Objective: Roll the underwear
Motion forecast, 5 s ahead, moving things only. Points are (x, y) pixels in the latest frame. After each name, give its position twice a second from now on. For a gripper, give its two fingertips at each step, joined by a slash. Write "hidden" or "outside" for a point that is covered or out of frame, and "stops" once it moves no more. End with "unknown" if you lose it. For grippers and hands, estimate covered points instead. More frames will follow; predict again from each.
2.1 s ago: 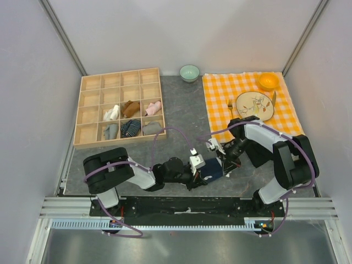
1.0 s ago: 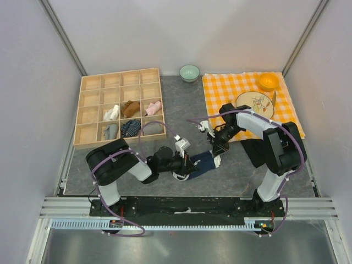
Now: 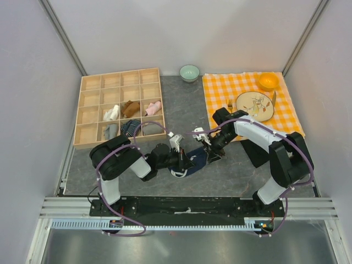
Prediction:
navy underwear with white trim: (193, 162) (193, 162) (193, 162) (193, 162) (193, 162) (193, 162) (193, 161) (192, 159) (188, 159) (186, 160) (185, 160)
robot's left gripper: (195, 164)/(195, 164) (196, 164)/(196, 164) (196, 164)/(196, 164) (196, 164)/(196, 164) (189, 161)/(191, 162) (190, 161)/(191, 162) (192, 163)/(193, 163) (188, 162)/(189, 162) (179, 156)/(184, 158) (164, 156)/(174, 160) (160, 170)/(168, 172)
robot's right gripper: (206, 163)/(206, 161) (206, 162)/(206, 160) (207, 161)/(207, 159) (204, 154)/(204, 152) (204, 154)/(204, 152) (203, 154)/(203, 153) (203, 154)/(203, 153) (202, 155)/(203, 153) (200, 157)/(200, 155) (199, 157)/(198, 151) (195, 155)/(195, 146)

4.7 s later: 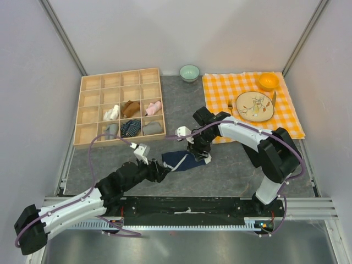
navy underwear with white trim: (185, 160) (185, 160) (185, 160) (186, 161) (188, 162) (188, 162) (188, 162) (193, 157) (197, 152) stops
robot's left gripper: (161, 165)/(170, 168) (159, 172)/(168, 173) (161, 173)/(170, 174) (160, 172)/(169, 173) (161, 173)/(170, 174) (160, 172)/(171, 173) (164, 168)/(173, 169) (175, 154)/(183, 155) (179, 145)/(188, 147) (170, 133)/(181, 138) (180, 173)/(184, 183)
robot's right gripper: (197, 160)/(196, 152) (196, 154)/(195, 146) (197, 155)/(197, 151) (197, 158)/(198, 156) (203, 152)/(204, 147) (201, 143)/(202, 133) (197, 152)/(197, 136) (201, 157)/(199, 140) (217, 175)/(207, 159) (219, 173)/(210, 162) (216, 168)/(215, 167)

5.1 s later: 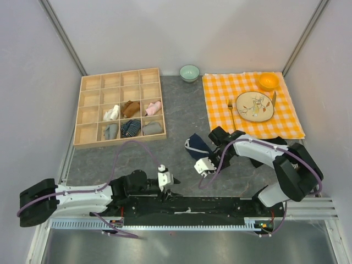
navy underwear with white trim: (200, 151) (201, 159) (202, 162) (202, 163) (200, 163) (202, 165) (198, 159) (196, 158) stops
robot's left gripper: (181, 183)/(183, 195) (189, 185)/(190, 198) (198, 175)/(201, 188) (202, 178)/(203, 181) (203, 182)/(203, 182) (201, 182)/(201, 182) (201, 179)/(201, 179) (199, 177)/(199, 177) stops
robot's right gripper: (214, 170)/(214, 170) (205, 177)/(205, 176) (204, 181)/(204, 180) (205, 182)/(205, 181) (207, 178)/(206, 174) (215, 160)/(213, 154) (210, 182)/(205, 175) (205, 185)/(201, 178) (205, 181)/(201, 174) (205, 178)/(201, 171) (202, 176)/(201, 173)

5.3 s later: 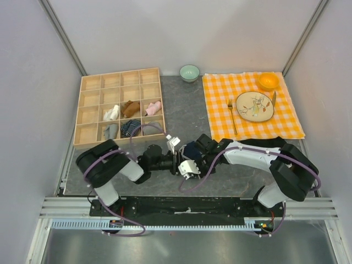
navy underwear with white trim: (193, 157) (196, 167) (201, 170) (201, 171) (201, 171) (200, 169) (201, 165) (200, 160) (198, 157) (197, 159) (201, 168)
robot's left gripper: (193, 170)/(196, 171) (181, 180)/(183, 184) (191, 184)/(192, 194) (200, 180)/(201, 190) (201, 182)/(201, 186) (200, 183)/(200, 183) (196, 178)/(196, 178) (196, 175)/(196, 175) (196, 173)/(197, 174) (185, 167)/(187, 170) (193, 176)/(194, 188)
robot's right gripper: (200, 175)/(200, 174) (203, 183)/(202, 182) (205, 184)/(205, 184) (206, 186)/(206, 185) (206, 186)/(206, 186) (208, 181)/(207, 178) (216, 163)/(215, 157) (212, 182)/(206, 171) (205, 179)/(200, 170) (198, 170)/(197, 169) (204, 176)/(203, 175)

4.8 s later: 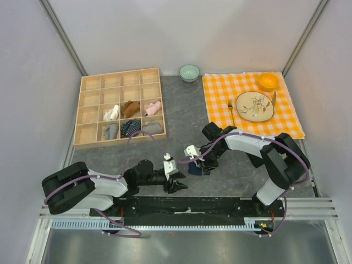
navy underwear with white trim: (199, 166) (205, 172) (206, 172) (207, 171) (209, 168) (210, 168) (210, 167) (210, 167) hidden (209, 172) (212, 174)
robot's left gripper: (186, 177)/(188, 186) (200, 173)/(200, 185) (201, 174)/(201, 184) (203, 177)/(203, 179) (205, 178)/(205, 179) (205, 177)/(205, 178) (205, 175)/(206, 176) (205, 174)/(207, 175) (188, 165)/(192, 168) (199, 176)/(200, 188) (209, 175)/(208, 185)
robot's right gripper: (202, 173)/(201, 172) (206, 180)/(206, 179) (207, 180)/(206, 179) (209, 181)/(208, 178) (220, 165)/(220, 158) (228, 157)/(228, 148) (222, 181)/(216, 166) (214, 178)/(211, 171) (211, 177)/(209, 173) (214, 181)/(213, 178) (216, 182)/(214, 179)

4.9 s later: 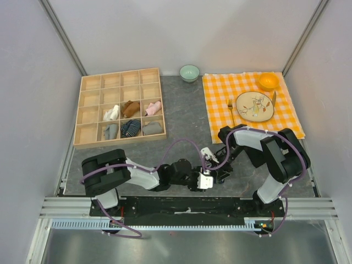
navy underwear with white trim: (212, 174) (214, 173) (213, 169) (216, 168) (215, 168) (215, 167) (215, 166) (215, 166) (203, 165) (173, 144) (122, 104)
robot's left gripper: (209, 174)/(209, 185) (210, 177)/(210, 180) (208, 174)/(208, 176) (211, 171)/(211, 173) (210, 170)/(212, 172) (197, 159)/(204, 167) (207, 162)/(211, 170) (211, 168)/(211, 169) (201, 173)/(201, 173) (170, 139)/(170, 140) (119, 108)/(119, 108)
robot's right gripper: (216, 182)/(214, 179) (219, 180)/(216, 172) (228, 166)/(227, 155) (229, 177)/(225, 164) (222, 176)/(219, 168) (220, 172)/(219, 169) (220, 172)/(219, 169) (220, 172)/(219, 169) (217, 159)/(215, 147) (218, 148)/(220, 135) (216, 147)/(219, 134)

